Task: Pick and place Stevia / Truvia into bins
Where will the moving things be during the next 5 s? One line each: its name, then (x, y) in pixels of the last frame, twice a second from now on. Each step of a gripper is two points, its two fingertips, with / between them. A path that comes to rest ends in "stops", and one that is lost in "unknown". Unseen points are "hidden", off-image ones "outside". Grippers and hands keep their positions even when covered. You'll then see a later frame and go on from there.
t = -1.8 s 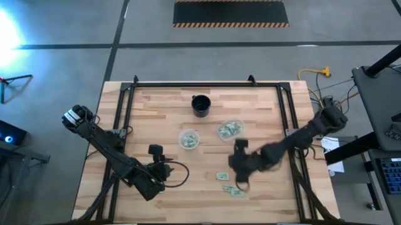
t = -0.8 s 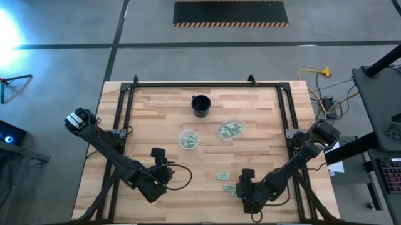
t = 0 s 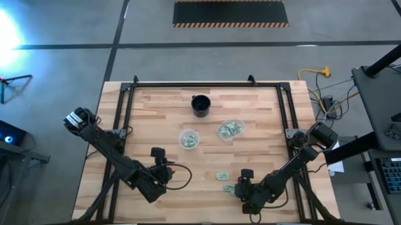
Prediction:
green sweetener packet: (237, 193) (239, 190) hidden hidden hidden hidden hidden (231, 128) stops
robot's right gripper: (236, 193)/(236, 188) (238, 191)/(238, 190) (239, 180)/(239, 180) (232, 148)/(232, 148) (230, 130)/(230, 130) (229, 128)/(229, 128) (228, 133)/(229, 129) (228, 172)/(228, 168) (229, 190)/(229, 183) stops

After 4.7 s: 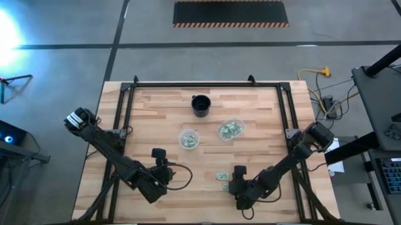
green sweetener packet: (229, 188) (230, 184) (232, 179) hidden hidden hidden hidden (229, 129) stops
white and green sweetener packet: hidden hidden hidden (160, 187) (160, 187) (160, 187) (159, 187) (160, 185) (162, 183) (164, 180) hidden
robot's left gripper: (175, 163)/(176, 171) (174, 164)/(174, 172) (166, 174)/(166, 182) (161, 181)/(161, 189) (159, 184)/(159, 192) (157, 185)/(157, 193) (156, 186)/(155, 194) (157, 186)/(156, 193) (161, 183)/(159, 190) (170, 176)/(167, 183) (178, 168)/(176, 175)
robot's right gripper: (229, 191)/(229, 183) (229, 188)/(229, 185) (231, 182)/(231, 182) (233, 153)/(233, 153) (231, 129)/(231, 129) (230, 129)/(231, 128) (228, 131)/(230, 125) (222, 140)/(224, 134) (223, 153)/(223, 147) (224, 161)/(224, 155) (225, 181)/(225, 176)

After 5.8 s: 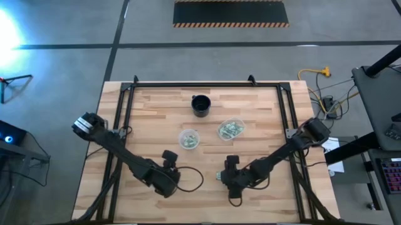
robot's left gripper: (177, 168)/(175, 176) (162, 166)/(161, 174) stops
robot's right gripper: (223, 181)/(223, 172) (224, 180)/(224, 172) (225, 176)/(225, 175) (225, 174)/(225, 174) (225, 174)/(225, 174) (219, 175)/(218, 167) (220, 176)/(219, 166) (220, 176)/(219, 167) (220, 174)/(220, 168) (222, 174)/(222, 169) (222, 171)/(222, 169)

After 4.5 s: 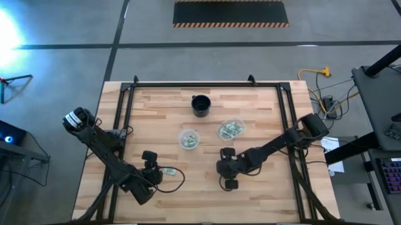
robot's left gripper: (161, 167)/(160, 175) (161, 167)/(160, 175) (161, 167)/(160, 175) (161, 167)/(160, 175) (161, 167)/(161, 175) (161, 167)/(161, 175) (161, 167)/(161, 175) (171, 166)/(170, 174) stops
robot's right gripper: (222, 174)/(222, 169) (222, 171)/(222, 169) (223, 169)/(223, 168) (224, 151)/(224, 150) (225, 128)/(225, 127) (226, 129)/(226, 127) (225, 133)/(226, 127) (223, 156)/(223, 149) (225, 164)/(225, 158) stops

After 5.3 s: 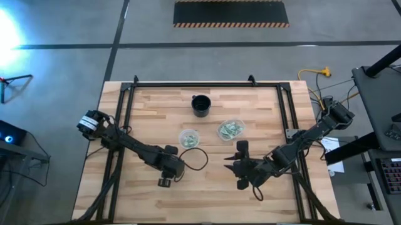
robot's left gripper: (173, 169)/(172, 173) (174, 170)/(173, 172) (172, 169)/(172, 169) (179, 159)/(179, 159) (192, 139)/(192, 140) (191, 134)/(191, 134) (192, 132)/(191, 137) (193, 122)/(193, 128) (178, 112)/(180, 119) (164, 117)/(166, 124) (160, 120)/(161, 126)
robot's right gripper: (225, 164)/(225, 159) (225, 164)/(225, 160) (225, 164)/(225, 160) (225, 164)/(225, 160) (225, 163)/(225, 160) (225, 163)/(225, 160) (224, 163)/(224, 161) (229, 151)/(229, 148) (239, 128)/(239, 125) (248, 124)/(249, 122) (254, 126)/(255, 123)

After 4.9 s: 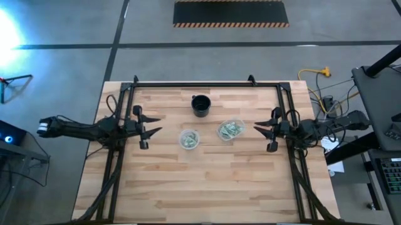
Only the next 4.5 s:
robot's left gripper: (161, 119)/(162, 126) (157, 120)/(158, 126) (155, 120)/(156, 127) (158, 124)/(159, 130) (159, 126)/(160, 133) stops

